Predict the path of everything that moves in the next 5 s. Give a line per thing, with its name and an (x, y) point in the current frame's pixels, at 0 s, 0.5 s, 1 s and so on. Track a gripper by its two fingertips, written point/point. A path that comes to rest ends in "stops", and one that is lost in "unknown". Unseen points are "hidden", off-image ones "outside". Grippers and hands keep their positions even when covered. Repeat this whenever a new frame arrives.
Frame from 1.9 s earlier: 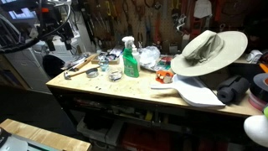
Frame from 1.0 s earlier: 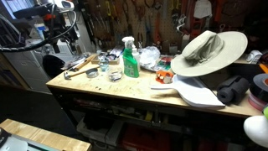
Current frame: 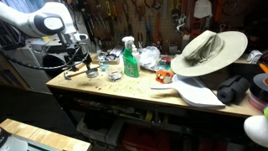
small round metal tin: (92, 73) (92, 73) (92, 73) (92, 73) (92, 73) (92, 73) (93, 72) (94, 69) (91, 64) (94, 59) (98, 57)
gripper: (89, 70)/(77, 71) (91, 69)/(78, 70) (98, 69)/(87, 70) (99, 71)/(93, 71) (101, 71)/(96, 71) (100, 72)/(97, 71) (99, 71)/(98, 71) (100, 67)/(99, 68) (96, 61)/(96, 62) (99, 56)/(99, 56) (102, 52)/(102, 52)

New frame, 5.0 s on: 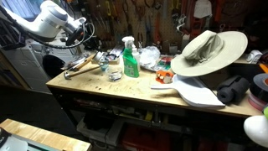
small round metal tin: (98, 57) (100, 54) (101, 54) (102, 53) (101, 54) (101, 53) (100, 52) (101, 53) stops

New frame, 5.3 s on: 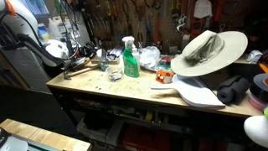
gripper: (101, 49)/(101, 49) (101, 48)/(101, 49) (101, 48)/(102, 48) (101, 48)/(102, 48) (102, 48)/(102, 48) (101, 48)/(101, 48) (101, 47)/(101, 48) (99, 46)/(99, 46) (99, 46)/(99, 47) (102, 45)/(102, 45) (104, 44)/(104, 45)

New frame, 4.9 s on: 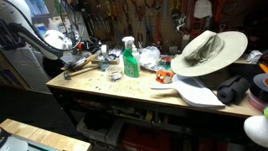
small round metal tin: (104, 51) (103, 51) (102, 52) (99, 52) (95, 54) (91, 58) (88, 62) (86, 67) (86, 71) stops
gripper: (104, 44)/(104, 45) (103, 45)/(103, 45) (102, 46)/(102, 46) (99, 46)/(99, 46) (95, 48)/(95, 48) (94, 54)/(94, 54) (92, 57)/(92, 57) (89, 62)/(89, 63) (89, 65)/(89, 65) stops

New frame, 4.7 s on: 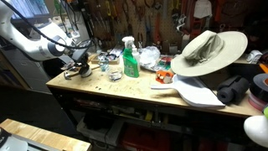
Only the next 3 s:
small round metal tin: (85, 72) (85, 73) (85, 73) (79, 76) stops
gripper: (88, 66)/(88, 67) (88, 67)/(88, 67) (89, 67)/(88, 67) (84, 71)/(84, 71) (85, 73)/(84, 74) (86, 73)/(84, 74) (89, 66)/(80, 71)

